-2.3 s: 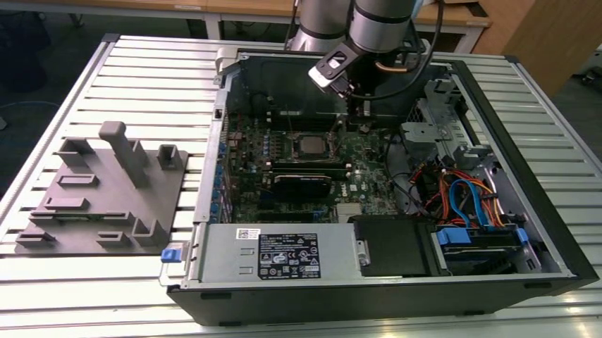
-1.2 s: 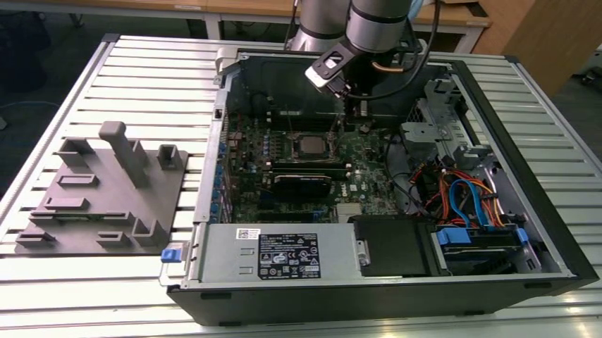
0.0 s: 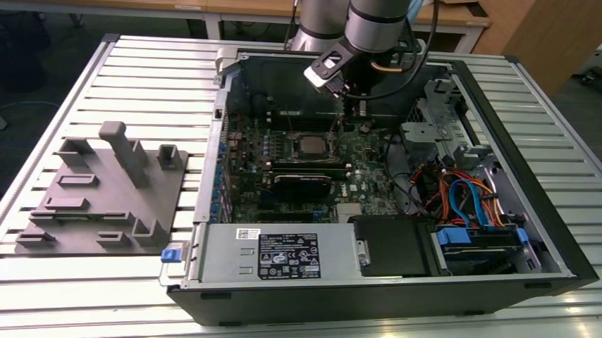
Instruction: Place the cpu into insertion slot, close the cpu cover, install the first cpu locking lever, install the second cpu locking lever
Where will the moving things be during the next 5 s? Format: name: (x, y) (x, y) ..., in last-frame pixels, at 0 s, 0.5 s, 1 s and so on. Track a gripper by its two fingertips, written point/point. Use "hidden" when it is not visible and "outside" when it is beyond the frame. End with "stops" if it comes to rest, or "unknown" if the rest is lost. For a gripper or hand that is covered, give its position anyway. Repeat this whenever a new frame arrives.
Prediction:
metal cpu locking lever: (334, 125) (333, 125) (332, 124) (331, 124) (329, 123) (328, 123) (325, 124) (321, 125) (318, 126) (316, 128) (314, 131)
gripper: (345, 134)/(345, 134) (344, 134)/(344, 134) (343, 134)/(342, 134) (341, 134)/(341, 134) (338, 134)/(338, 134) (335, 134)/(335, 134) (330, 135)/(330, 135) (323, 137)/(323, 137) (317, 139)/(317, 139) stops

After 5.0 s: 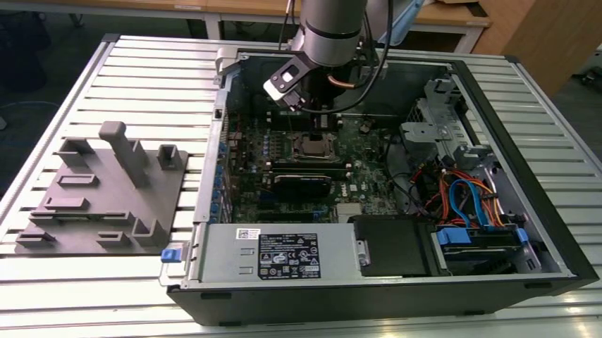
gripper: (314, 143)/(314, 143) (314, 143)/(314, 143) (314, 143)/(314, 143) (314, 143)/(314, 143) (313, 143)/(313, 143) (311, 144)/(311, 144) (309, 145)/(309, 145) (304, 145)/(304, 145) (300, 146)/(300, 146) stops

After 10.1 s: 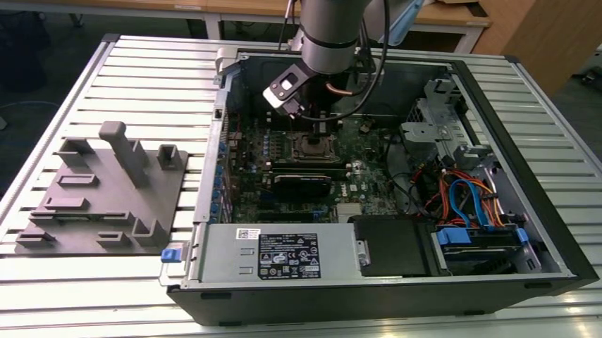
gripper: (312, 146)/(312, 146) (313, 144)/(313, 144) (313, 141)/(313, 141) (314, 137)/(314, 137) stops

